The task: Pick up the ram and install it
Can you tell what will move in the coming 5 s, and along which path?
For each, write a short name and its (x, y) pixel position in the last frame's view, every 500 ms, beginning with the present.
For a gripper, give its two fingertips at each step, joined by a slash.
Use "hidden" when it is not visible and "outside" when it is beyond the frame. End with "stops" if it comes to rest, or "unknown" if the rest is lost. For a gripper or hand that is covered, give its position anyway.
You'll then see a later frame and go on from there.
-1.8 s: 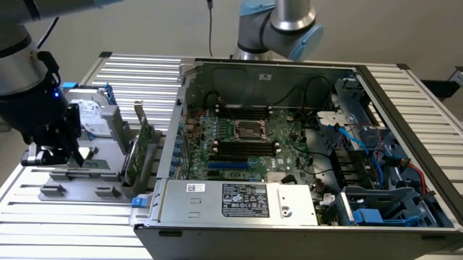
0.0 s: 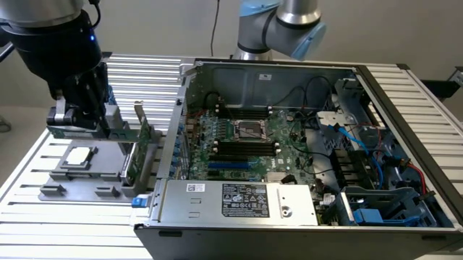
green RAM stick: (93, 134) (103, 128) (112, 122) (122, 117) (133, 113) (144, 109) (158, 108) (172, 107) (185, 104) (196, 102) (208, 99)
gripper: (103, 135)/(102, 136) (112, 128)/(112, 130) (121, 122)/(121, 124) (130, 115)/(129, 117) (139, 110)/(139, 112) (153, 109)/(153, 110) (167, 109)/(167, 110) (181, 107)/(180, 109) (193, 105)/(193, 106) (204, 102)/(205, 103) (215, 99)/(215, 100)

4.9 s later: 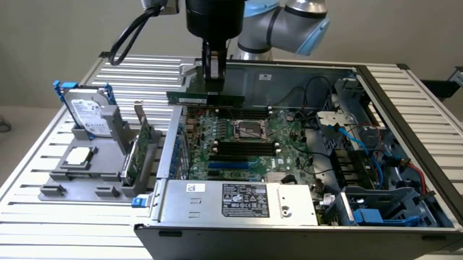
green RAM stick: (205, 100) (216, 97) (227, 94) (237, 93) (247, 91) (251, 91) (254, 91) stops
gripper: (213, 100)/(213, 101) (223, 97)/(223, 98) (233, 94)/(233, 95) (243, 91)/(243, 92) (253, 90)/(253, 91) (260, 90)/(260, 91) stops

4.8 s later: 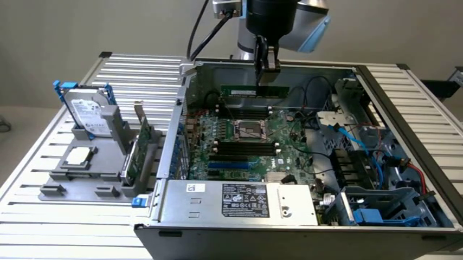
green RAM stick: (255, 92) (255, 95) (254, 98) (253, 102) (253, 105) (252, 108) (252, 112) (252, 115) (251, 118) (251, 121) (251, 124)
gripper: (260, 91)/(260, 92) (260, 93)/(260, 94) (259, 97)/(260, 98) (258, 100)/(258, 101) (258, 104)/(258, 105) (258, 107)/(258, 109) (258, 111)/(258, 112) (258, 114)/(258, 115) (258, 117)/(258, 119) (257, 120)/(257, 122) (256, 124)/(257, 125)

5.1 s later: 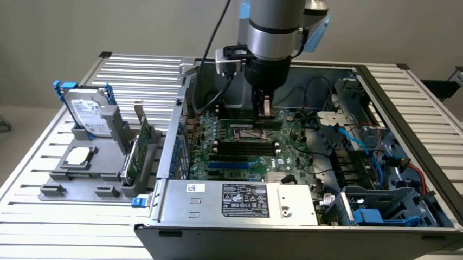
green RAM stick: (251, 125) (251, 130) (250, 135) (250, 138) (249, 141) (248, 143) (248, 143) stops
gripper: (256, 124)/(257, 126) (256, 129)/(256, 130) (256, 134)/(256, 135) (255, 137)/(256, 138) (255, 140)/(255, 141) (254, 142)/(254, 143) stops

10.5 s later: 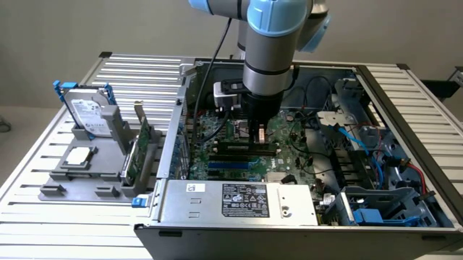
gripper: (252, 146)/(253, 147) (252, 146)/(253, 147) (252, 146)/(253, 147) (252, 147)/(253, 148) (252, 147)/(252, 148) (252, 146)/(252, 150) (251, 140)/(253, 150) (251, 133)/(254, 146) (250, 133)/(252, 142) (250, 136)/(251, 139) (251, 138)/(251, 138)

